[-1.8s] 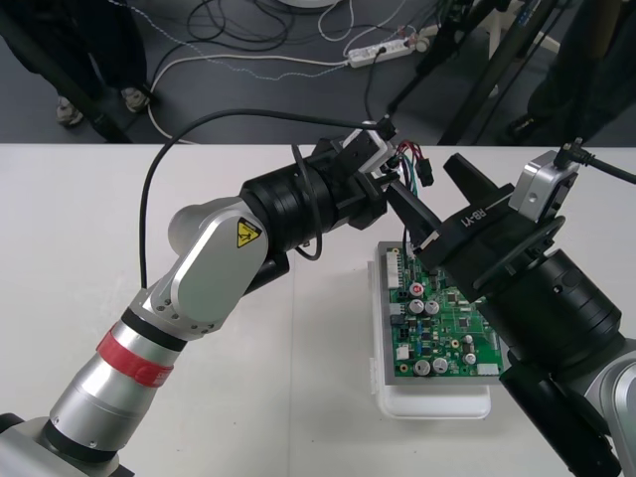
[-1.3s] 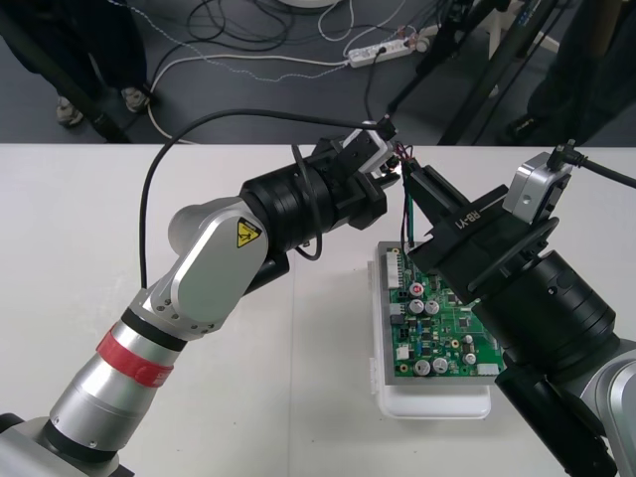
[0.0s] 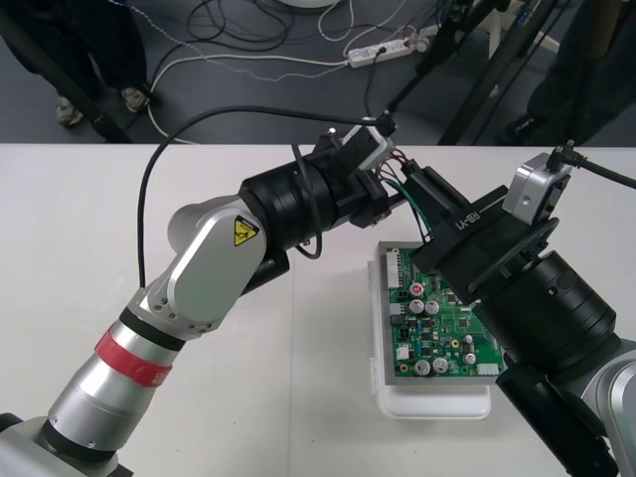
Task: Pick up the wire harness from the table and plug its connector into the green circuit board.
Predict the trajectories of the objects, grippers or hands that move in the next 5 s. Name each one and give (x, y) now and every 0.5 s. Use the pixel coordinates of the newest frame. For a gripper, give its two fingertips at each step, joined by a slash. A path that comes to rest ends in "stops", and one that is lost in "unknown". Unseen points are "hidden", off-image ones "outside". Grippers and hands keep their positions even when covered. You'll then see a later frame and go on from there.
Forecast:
wire harness: (400, 190) (369, 189) (371, 203) (387, 204) (380, 201) (368, 209) (364, 218) (374, 213) (367, 218) (361, 222) (356, 223)
left gripper: (376, 137)/(406, 196) (340, 114)/(375, 169) (287, 104)/(321, 164) (264, 94)/(289, 155) (256, 97)/(262, 165) (272, 117)/(263, 191) (308, 140)/(293, 222) (322, 141)/(307, 231) (337, 147)/(320, 235) (352, 153)/(333, 238) (367, 154)/(348, 239)
right gripper: (416, 165)/(405, 176) (418, 172)/(406, 184) (417, 175)/(405, 187) (417, 177)/(406, 189) (415, 172)/(403, 187) (406, 175)/(394, 193) (407, 180)/(397, 200) (420, 173)/(411, 196) (410, 177)/(404, 201) (401, 181)/(397, 206) (394, 180)/(391, 206)

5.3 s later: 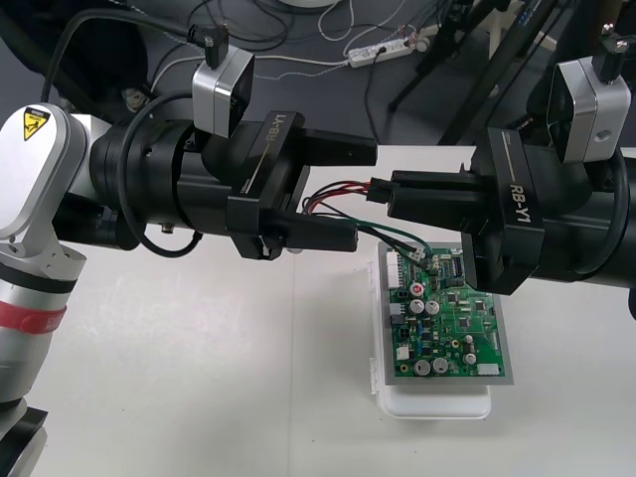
wire harness: (354, 220) (354, 216) (353, 214) (352, 211) (349, 211) (347, 211) (347, 211) (347, 212) (326, 212) (284, 235) (254, 249)
left gripper: (377, 151)/(358, 236) (380, 143)/(361, 229) (379, 148)/(364, 213) (377, 154)/(368, 197) (376, 159)/(371, 182) (374, 160)/(370, 181) (374, 159)/(370, 180) (373, 158)/(369, 179) (342, 163)/(340, 183) (290, 189)/(288, 208) (251, 222)/(249, 235)
right gripper: (393, 176)/(389, 202) (394, 170)/(390, 197) (394, 167)/(390, 194) (395, 164)/(390, 190) (396, 160)/(391, 186) (396, 159)/(391, 187) (396, 153)/(390, 199) (396, 136)/(388, 228) (396, 132)/(388, 234) (403, 142)/(396, 242) (428, 174)/(425, 274)

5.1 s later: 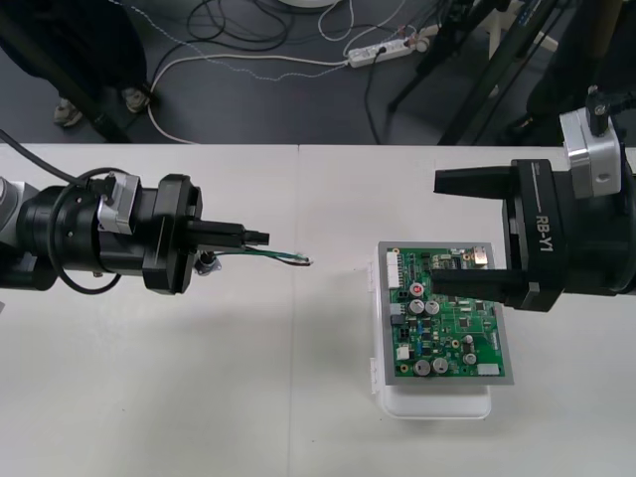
wire harness: (248, 251) (244, 278) (244, 306) (265, 323) (288, 329) (306, 327) (321, 323) (329, 322) (337, 323) (344, 321) (345, 321)
left gripper: (244, 229)/(242, 241) (243, 257)/(241, 268) (245, 286)/(244, 296) (269, 305)/(268, 315) (293, 314)/(292, 324) (315, 313)/(314, 322) (337, 310)/(336, 320) (353, 311)/(353, 320) (364, 314)/(363, 323) (372, 310)/(372, 320) (373, 310)/(373, 320)
right gripper: (434, 182)/(431, 281) (466, 217)/(458, 312) (498, 248)/(486, 337) (528, 252)/(517, 335) (553, 252)/(548, 332) (548, 267)/(548, 344) (538, 275)/(541, 350) (524, 275)/(529, 348) (504, 274)/(513, 346) (496, 275)/(503, 347) (494, 274)/(501, 346)

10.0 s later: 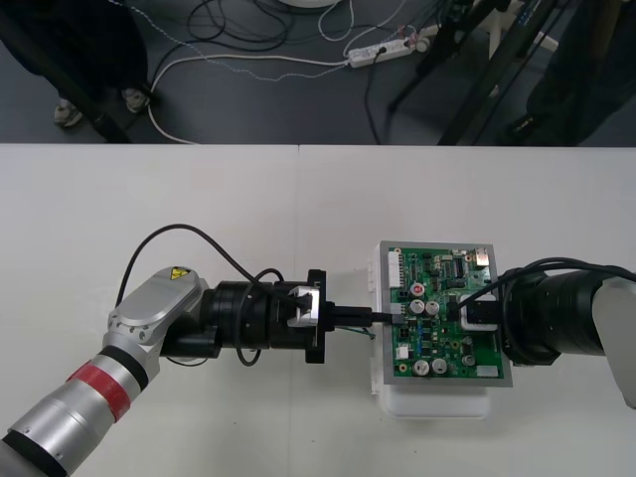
wire harness: (345, 322) (338, 321) (319, 310) (313, 314) (326, 315) (331, 318) (332, 319) (336, 320) (341, 320) stops
left gripper: (373, 311)/(373, 321) (364, 311)/(364, 321) (344, 301)/(344, 311) (336, 304)/(335, 314) (350, 305)/(350, 316) (357, 310)/(357, 320) (358, 312)/(358, 322) (363, 313)/(363, 323) (369, 313)/(369, 323) stops

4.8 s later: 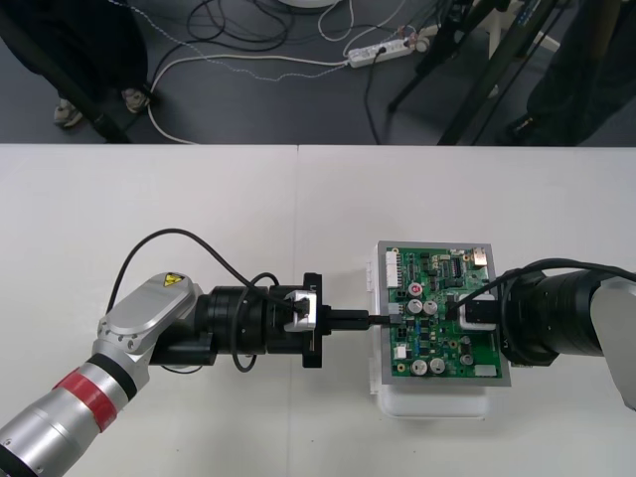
left gripper: (369, 314)/(369, 324) (370, 313)/(370, 323) (373, 313)/(373, 323) (376, 314)/(376, 324) (379, 314)/(379, 324) (380, 292)/(382, 348) (355, 267)/(358, 342) (312, 239)/(317, 315) (270, 212)/(275, 289) (233, 170)/(237, 253) (197, 125)/(200, 215)
right gripper: (493, 279)/(499, 348) (493, 279)/(499, 348) (493, 279)/(499, 348) (493, 279)/(499, 348) (493, 279)/(499, 348) (493, 279)/(499, 348) (503, 275)/(507, 345) (521, 267)/(520, 340) (538, 260)/(533, 335) (532, 240)/(527, 323) (520, 217)/(516, 310)

